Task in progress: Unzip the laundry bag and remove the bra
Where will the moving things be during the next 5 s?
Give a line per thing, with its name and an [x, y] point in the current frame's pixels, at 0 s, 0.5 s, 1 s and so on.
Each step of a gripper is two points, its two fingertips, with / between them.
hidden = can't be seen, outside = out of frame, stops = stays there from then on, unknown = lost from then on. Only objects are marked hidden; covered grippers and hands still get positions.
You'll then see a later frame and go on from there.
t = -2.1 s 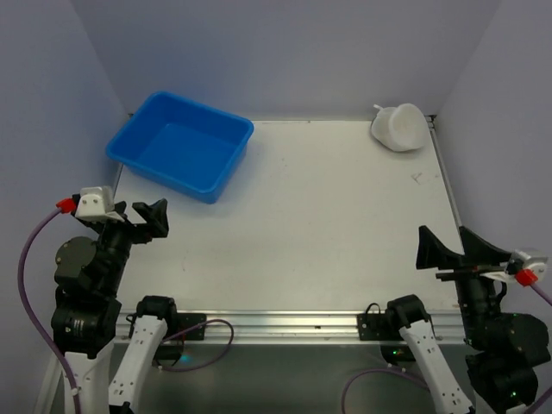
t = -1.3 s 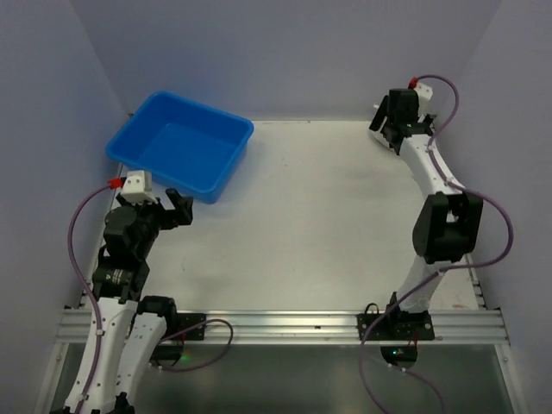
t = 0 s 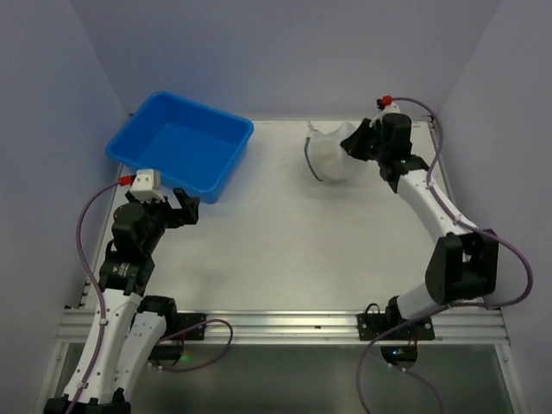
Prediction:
white mesh laundry bag: [334, 154] [284, 227] [305, 219] [302, 221] [281, 233] [294, 234] [309, 237] [301, 240] [288, 236] [267, 226] [281, 230]
robot's left gripper: [167, 198]/[198, 197] [170, 198]/[201, 198] [178, 199]/[207, 201] [181, 201]/[209, 203] [184, 204]/[212, 205] [212, 219]/[231, 214] [258, 246]/[279, 241] [273, 241]/[292, 232] [276, 234]/[278, 233] [265, 229]/[266, 229] [282, 230]/[282, 231]
robot's right gripper: [342, 144]/[342, 144] [300, 212]/[301, 213] [324, 205]/[339, 212] [343, 183]/[367, 188] [285, 197]/[310, 191] [316, 215]/[319, 215] [332, 246]/[332, 246] [316, 244]/[316, 245] [310, 242]/[314, 244] [306, 241]/[326, 241] [299, 232]/[317, 226]

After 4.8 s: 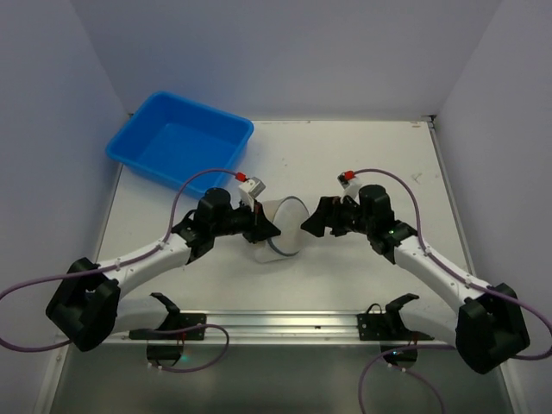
white mesh laundry bag: [280, 229] [281, 232] [285, 230] [298, 221] [310, 220] [310, 220] [309, 220] [307, 221] [295, 225] stops
robot's left gripper: [279, 230]/[280, 231] [280, 235]/[281, 236] [278, 237]/[279, 237] [259, 206]/[278, 216] [270, 244]/[287, 239] [282, 241]/[297, 233] [289, 235]/[302, 227] [292, 230]/[293, 229] [289, 226]/[290, 226] stops
robot's right gripper: [302, 226]/[321, 222] [300, 230]/[315, 220] [302, 233]/[304, 228] [305, 222]/[305, 222] [309, 215]/[309, 215] [309, 214]/[309, 214] [310, 213]/[310, 213] [308, 215]/[308, 216] [314, 215]/[329, 217] [296, 242]/[304, 240] [295, 245]/[300, 245]

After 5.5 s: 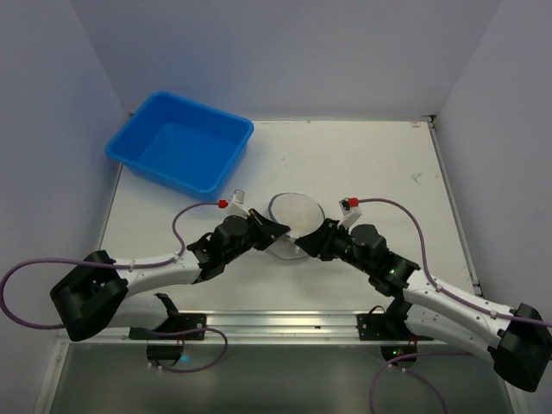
white mesh laundry bag: [294, 226] [294, 226] [293, 226] [292, 223] [298, 215] [300, 208] [295, 208] [298, 209] [306, 209] [310, 213] [303, 217]
robot's left gripper: [287, 227]/[288, 227] [288, 227]/[288, 227] [288, 227]/[288, 227] [278, 226]/[279, 226] [276, 216]/[276, 215] [262, 213]/[280, 205] [281, 225]/[288, 222] [277, 220]/[277, 220] [269, 202]/[282, 197] [268, 218]/[285, 209] [284, 219]/[284, 219]
robot's right gripper: [296, 241]/[301, 241] [289, 246]/[294, 246] [295, 240]/[298, 241] [318, 232]/[318, 232] [318, 235]/[318, 235] [294, 231]/[294, 231] [291, 229]/[291, 229] [331, 215]/[331, 215] [306, 229]/[306, 229] [287, 229]/[287, 229] [295, 231]/[295, 231]

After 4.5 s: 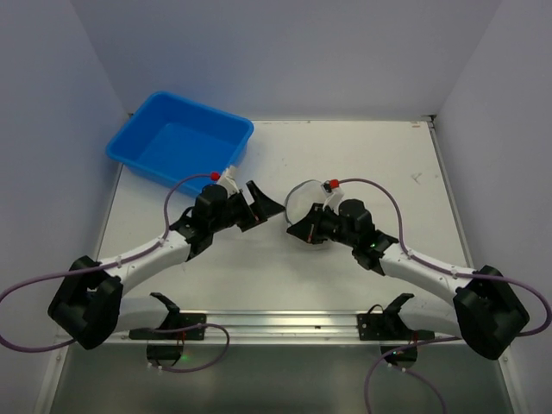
white mesh laundry bag: [310, 213] [303, 217] [298, 217] [297, 214] [296, 214] [290, 220] [278, 227] [277, 228] [275, 234] stops
robot's left gripper: [267, 217]/[283, 208] [284, 219]/[285, 219] [274, 216]/[274, 216] [269, 203]/[288, 195] [278, 222]/[289, 218] [277, 216]/[277, 216] [260, 234]/[266, 231] [241, 221]/[260, 216] [238, 233]/[256, 227] stops
robot's right gripper: [288, 229]/[288, 229] [292, 230]/[292, 230] [333, 221]/[333, 221] [298, 232]/[298, 232] [287, 230]/[287, 230] [311, 233]/[311, 233] [324, 229]/[331, 230] [285, 226]/[305, 225] [278, 227]/[298, 225] [279, 229]/[303, 230] [286, 230]/[288, 230]

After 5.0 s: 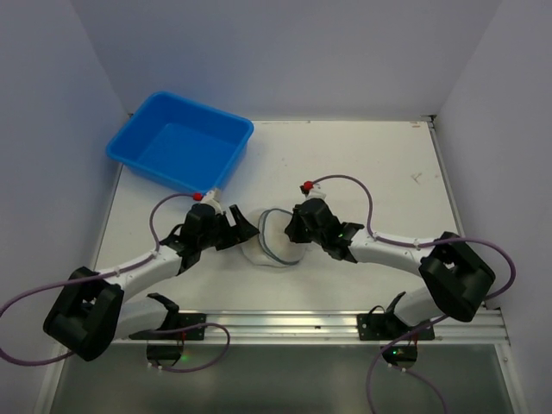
white mesh laundry bag: [274, 237] [276, 233] [285, 237] [297, 251] [298, 250] [298, 251] [298, 247] [297, 252] [300, 253] stops
yellow bra: hidden [272, 234] [275, 234] [276, 235] [279, 235] [279, 236] [279, 230] [278, 235] [281, 236] [289, 237] [278, 205]
robot's left gripper: [239, 237]/[257, 230] [246, 233]/[248, 232] [244, 235]/[245, 234] [246, 235]/[246, 234] [247, 232]/[247, 232] [245, 235]/[249, 233] [253, 214]/[278, 214] [267, 229]/[293, 236] [276, 231]/[286, 233] [287, 235]/[287, 235] [278, 205]/[278, 205]
robot's right gripper: [286, 230]/[287, 230] [294, 228]/[294, 228] [333, 235]/[347, 241] [320, 240]/[342, 244] [300, 232]/[314, 231] [302, 231]/[302, 231] [301, 221]/[301, 221] [298, 229]/[298, 229] [299, 230]/[299, 230] [306, 227]/[306, 227] [307, 230]/[307, 230]

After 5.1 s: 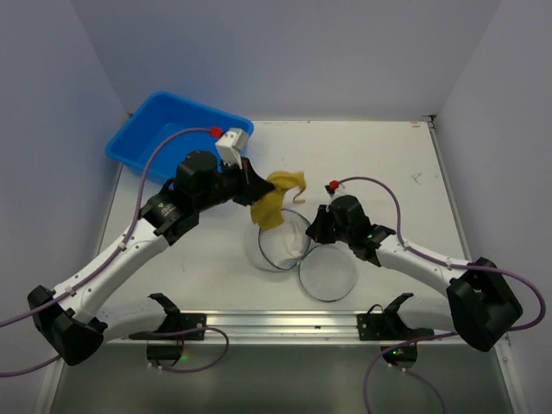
white mesh laundry bag: [301, 254] [302, 257] [302, 260] [303, 259] [304, 256] [304, 257] [302, 257] [301, 260] [304, 265] stops
yellow bra: [275, 198] [197, 130] [169, 137] [178, 153] [184, 156] stops
white bra: [285, 241] [288, 244] [289, 244] [288, 244] [286, 242] [285, 241] [282, 241] [268, 205] [255, 163] [237, 129] [200, 135]
robot's left gripper: [271, 184]/[271, 185] [179, 101]/[179, 101] [160, 123]/[161, 123] [169, 134]/[198, 128] [273, 208]/[300, 221] [282, 235]/[307, 252] [281, 237]/[295, 245] [288, 240]/[288, 240] [290, 218]/[290, 218] [217, 99]/[217, 99] [193, 119]/[193, 119]
robot's right gripper: [307, 231]/[308, 231] [310, 234]/[310, 234] [309, 239]/[309, 239] [308, 241]/[308, 241] [307, 231]/[307, 231] [308, 234]/[308, 234] [310, 236]/[310, 236] [310, 235]/[310, 235] [309, 239]/[309, 239] [311, 245]/[311, 245] [311, 245]/[311, 245]

